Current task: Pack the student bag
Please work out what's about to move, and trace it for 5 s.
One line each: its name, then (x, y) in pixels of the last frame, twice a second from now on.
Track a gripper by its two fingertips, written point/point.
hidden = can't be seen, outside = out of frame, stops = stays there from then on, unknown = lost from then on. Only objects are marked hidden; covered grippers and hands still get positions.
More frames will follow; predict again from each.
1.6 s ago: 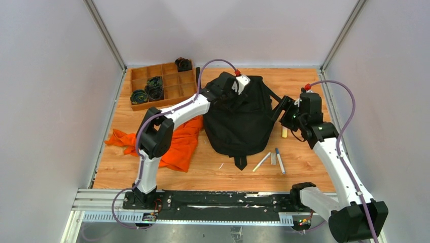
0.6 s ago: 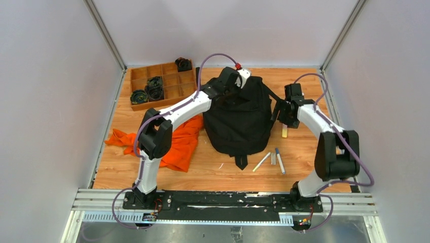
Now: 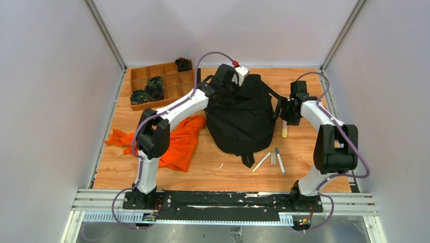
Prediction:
yellow highlighter: (284, 130) (284, 130) (284, 130) (273, 125) (255, 116) (236, 107) (234, 101) stops
robot's right gripper: (273, 119)/(286, 124) (282, 117)/(295, 121) (282, 128)/(287, 129) (283, 115)/(284, 115) (240, 109)/(242, 110) (234, 105)/(236, 106) (234, 96)/(237, 100) (236, 97)/(236, 97) (252, 107)/(253, 107) (276, 158)/(283, 162) (278, 160)/(285, 163)

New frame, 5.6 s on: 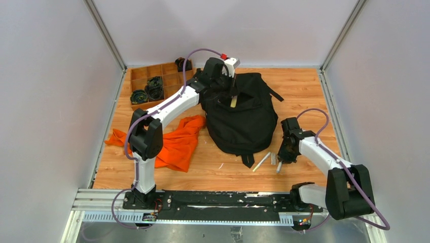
white marker with blue cap: (280, 162) (279, 152) (253, 124) (243, 110) (236, 99) stops
small grey eraser: (273, 158) (273, 158) (273, 158) (273, 158) (273, 158) (273, 158) (273, 158) hidden (271, 147) (269, 140) (249, 131)
robot's right gripper: (281, 161)/(282, 162) (283, 151)/(283, 151) (252, 125)/(252, 125) (237, 106)/(237, 106) (234, 96)/(239, 101) (246, 107)/(253, 110) (269, 157)/(279, 162) (274, 163)/(277, 164) (276, 152)/(276, 152) (270, 145)/(271, 145) (253, 121)/(253, 121)

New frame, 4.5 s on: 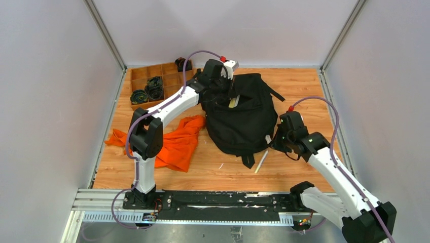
small grey eraser: (269, 140) (249, 131) (234, 124) (232, 125) (234, 123) (242, 110) (240, 102) stops
robot's right gripper: (270, 146)/(271, 146) (253, 121)/(253, 121) (240, 114)/(244, 114) (231, 128)/(238, 127) (237, 128)/(237, 128) (242, 115)/(242, 115) (241, 104)/(241, 104) (237, 96)/(243, 101) (250, 123)/(257, 126) (258, 163)/(268, 166) (256, 161)/(263, 163)

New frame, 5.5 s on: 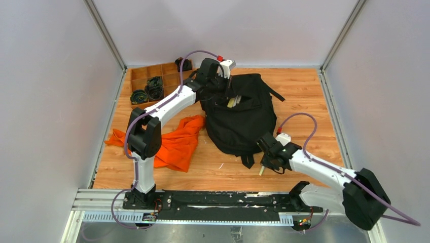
white pen with yellow cap: (265, 164) (267, 139) (253, 124) (240, 114) (231, 105) (233, 102) stops
robot's left gripper: (236, 96)/(236, 96) (236, 95)/(236, 95) (236, 95)/(236, 95) (236, 95)/(236, 95) (236, 94)/(236, 94) (237, 94)/(237, 94) (237, 94)/(237, 94) (227, 89)/(227, 89) (213, 96)/(218, 96) (214, 100)/(218, 99) (215, 103)/(218, 102)
robot's right gripper: (265, 164)/(265, 164) (268, 140)/(268, 140) (243, 117)/(243, 117) (236, 106)/(236, 106) (238, 97)/(238, 97) (242, 102)/(244, 103) (236, 103)/(238, 104) (236, 98)/(238, 99) (245, 112)/(249, 113) (247, 117)/(252, 118) (248, 118)/(252, 119)

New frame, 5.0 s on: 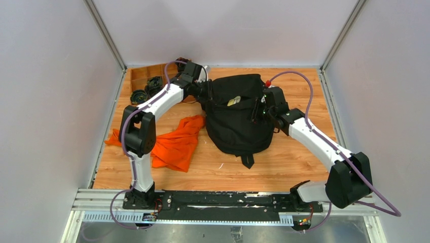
robot's left gripper: (215, 103)/(218, 102) (220, 103)/(220, 103) (233, 99)/(233, 99) (237, 100)/(237, 100) (235, 100)/(235, 100) (235, 100)/(235, 100) (234, 100)/(234, 100) (235, 100)/(235, 100) (225, 98)/(236, 99) (214, 108)/(224, 104) (220, 109)/(220, 109)
robot's right gripper: (248, 118)/(252, 119) (250, 125)/(254, 126) (248, 136)/(251, 137) (249, 118)/(255, 119) (238, 95)/(244, 99) (237, 92)/(240, 94) (237, 94)/(240, 98) stops

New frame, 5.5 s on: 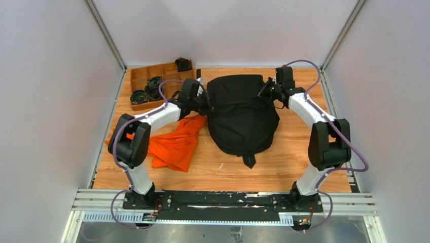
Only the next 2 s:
black backpack: (242, 115) (241, 116) (252, 117) (268, 118) (270, 119)
robot's left gripper: (219, 110)/(219, 110) (215, 108)/(215, 108) (227, 99)/(227, 99) (230, 96)/(245, 98) (176, 95)/(197, 97)
robot's right gripper: (254, 97)/(254, 97) (269, 97)/(269, 97) (282, 99)/(282, 99) (302, 93)/(310, 102) (285, 93)/(304, 97)

